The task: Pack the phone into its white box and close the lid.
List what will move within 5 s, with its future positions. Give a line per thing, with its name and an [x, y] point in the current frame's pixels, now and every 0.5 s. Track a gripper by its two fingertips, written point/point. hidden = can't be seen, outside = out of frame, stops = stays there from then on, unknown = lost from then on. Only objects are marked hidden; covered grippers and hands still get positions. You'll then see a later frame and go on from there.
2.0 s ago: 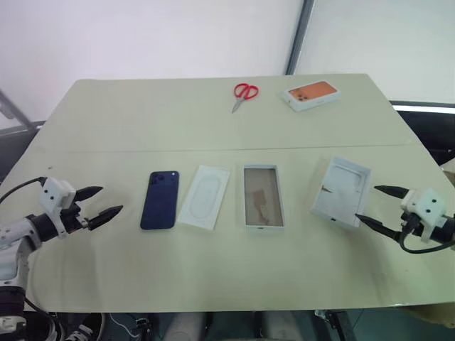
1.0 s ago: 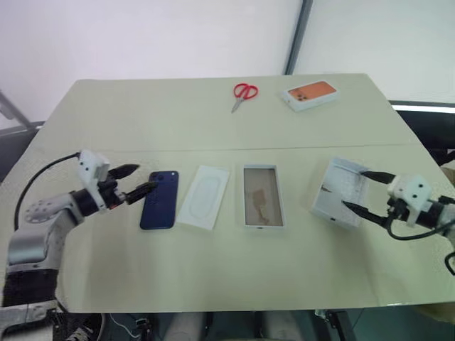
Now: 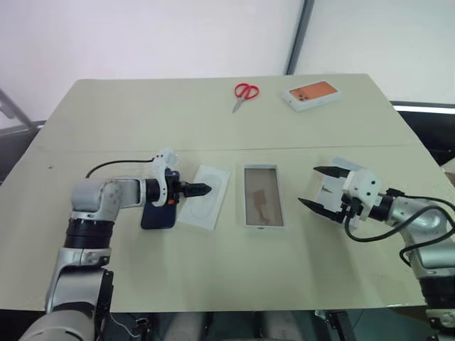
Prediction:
white paper insert tray: [204, 197] [210, 199] [213, 193] [212, 183] [211, 173] [218, 158] [222, 166] [229, 175] [230, 179] [232, 182] [237, 186]
white box base: [263, 198] [263, 198] [263, 198] [263, 198] [262, 198] [236, 193] [236, 192] [237, 188] stops
left gripper: [208, 190]/[212, 188] [211, 192]/[217, 189] [206, 187]/[210, 185] [202, 179]/[206, 177] [198, 171]/[201, 168] [205, 157]/[208, 155] [209, 164]/[212, 162] [215, 172]/[218, 170] [220, 177]/[224, 172] [224, 174]/[231, 166] [206, 158]/[217, 157]
right gripper: [313, 168]/[297, 198] [314, 170]/[298, 199] [298, 186]/[286, 208] [278, 206]/[272, 219] [259, 226]/[257, 230] [230, 221]/[228, 225] [242, 202]/[240, 221] [279, 187]/[273, 204] [282, 182]/[275, 198] [275, 179]/[268, 195] [254, 173]/[249, 183]

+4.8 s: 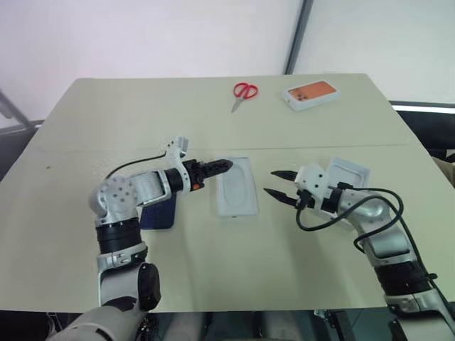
dark blue phone: [160, 200] [160, 200] [160, 200] [157, 200] [153, 201] [154, 202] [159, 201] [161, 199] [163, 200] [168, 193] [172, 187]
left gripper: [226, 169]/[233, 163] [175, 141]/[193, 148] [176, 148]/[193, 158] [158, 168]/[169, 172] [140, 189]/[145, 186] [141, 200]/[146, 196] [152, 203]/[159, 197] [164, 204]/[172, 197] [166, 209]/[170, 206] [173, 201]/[176, 198] [178, 195]/[181, 191]
right gripper: [270, 173]/[263, 188] [230, 174]/[229, 176] [235, 188]/[234, 190] [209, 183]/[208, 185] [183, 178]/[182, 180] [174, 191]/[173, 193] [174, 198]/[174, 200] [175, 198]/[174, 200] [177, 198]/[176, 200] [191, 170]/[184, 187] [208, 180]/[202, 199]

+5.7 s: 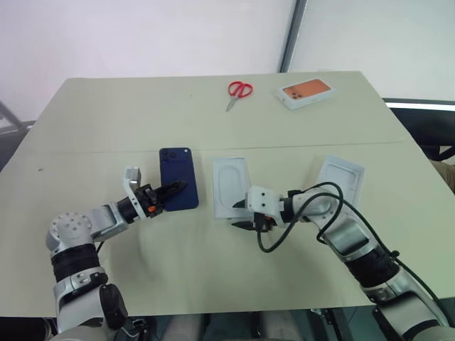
white paper insert tray: [232, 187] [232, 187] [231, 187] [225, 197] [222, 199] [224, 200] [225, 200] [223, 200] [223, 200] [223, 200] hidden
white box base: [232, 188] [232, 188] [231, 188] [225, 198] [222, 201] stops
dark blue phone: [178, 179] [181, 180] [186, 179] [181, 162] [187, 172] [205, 187] [218, 195] [218, 195] [220, 196] [225, 197] [223, 200]
left gripper: [184, 187]/[188, 183] [187, 187]/[191, 183] [191, 187]/[195, 183] [186, 170]/[190, 166] [192, 179]/[196, 175] [211, 196]/[214, 193] [223, 200]/[227, 195] [223, 200]/[232, 192] [225, 203]/[237, 193] [217, 201]/[227, 193] [203, 198]/[213, 193]
right gripper: [232, 207]/[231, 224] [229, 206]/[227, 225] [227, 208]/[225, 218] [220, 219]/[219, 230] [215, 214]/[213, 240] [242, 191]/[237, 220] [248, 189]/[241, 217] [245, 188]/[238, 215] [242, 188]/[235, 215] [238, 187]/[232, 215] [238, 187]/[230, 215]

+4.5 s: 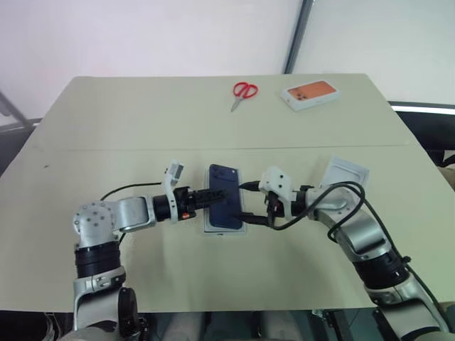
white box base: [224, 202] [224, 202] [224, 202] [224, 202] [225, 202] [227, 202] [252, 202] [277, 207] [287, 210] [280, 210] [282, 210]
dark blue phone: [225, 197] [223, 200] [223, 200] [224, 200] [225, 200] [227, 200] [251, 200] [277, 205] [286, 210] [279, 208] [282, 209]
white box lid with blue phone picture: [342, 193] [342, 193] [342, 193] [342, 193] [342, 193] [345, 195] [353, 199] [360, 202] [360, 202] [353, 197] [363, 198]
left gripper: [217, 201]/[227, 193] [203, 198]/[213, 193] [201, 175]/[208, 169] [201, 186]/[205, 184] [202, 202]/[204, 203] [205, 202]/[207, 203] [230, 200]/[231, 202] [255, 204]/[257, 205] [263, 209]/[265, 210] [237, 200]/[239, 202] [221, 192]/[223, 193]
right gripper: [238, 187]/[232, 215] [238, 187]/[230, 215] [225, 182]/[218, 197] [231, 187]/[228, 192] [245, 190]/[244, 191] [247, 195]/[246, 196] [270, 196]/[269, 198] [296, 202]/[295, 204] [305, 204]/[304, 206] [304, 210]/[303, 211] [318, 210]/[317, 212]

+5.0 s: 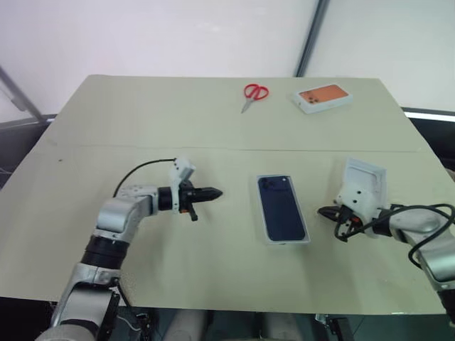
dark blue phone: [282, 209] [279, 207] [279, 207] [279, 207] [278, 207] [277, 207] [275, 206] stops
white box lid with blue phone picture: [363, 198] [368, 192] [368, 190] [368, 190] [358, 186] [350, 195] [346, 197] [345, 192] [326, 170] [301, 131] [271, 165]
left gripper: [221, 192]/[223, 193] [210, 178]/[218, 191] [212, 174]/[218, 192] [214, 175]/[220, 195] [213, 174]/[220, 192] [213, 174]/[219, 193] [217, 178]/[224, 197] [221, 180]/[228, 200] [220, 177]/[227, 196] [215, 171]/[223, 190] [216, 182]/[221, 194]
right gripper: [318, 210]/[317, 212] [332, 200]/[318, 221] [343, 180]/[323, 195] [337, 194]/[325, 197] [340, 196]/[336, 200] [335, 204]/[333, 203] [321, 207]/[318, 205] [313, 204]/[310, 202] [305, 182]/[302, 180] [291, 141]/[288, 137] [264, 172]/[261, 169]

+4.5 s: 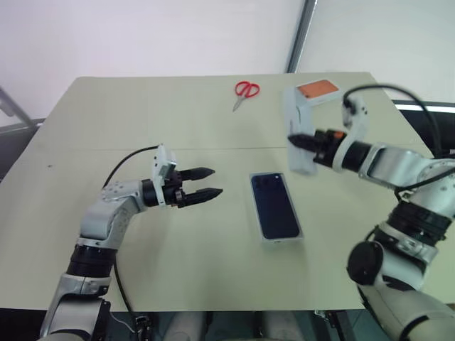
white box lid with blue phone picture: [301, 131] [271, 165] [242, 198] [246, 207] [258, 209] [267, 211] [267, 211] [272, 209] [279, 204] stops
left gripper: [215, 171]/[223, 190] [216, 182]/[221, 194] [216, 193]/[219, 197] [230, 201]/[232, 202] [248, 200]/[250, 202] [258, 199]/[260, 200] [245, 209]/[248, 210] [245, 210]/[247, 211] [253, 200]/[255, 201] [254, 196]/[256, 197] [256, 185]/[258, 187]
right gripper: [291, 141]/[288, 137] [264, 172]/[261, 169] [238, 203]/[234, 200] [252, 200]/[249, 198] [283, 186]/[281, 186] [301, 179]/[300, 180] [292, 187]/[291, 189] [291, 190]/[290, 191] [298, 189]/[296, 191] [299, 191]/[298, 193] [300, 186]/[298, 188]

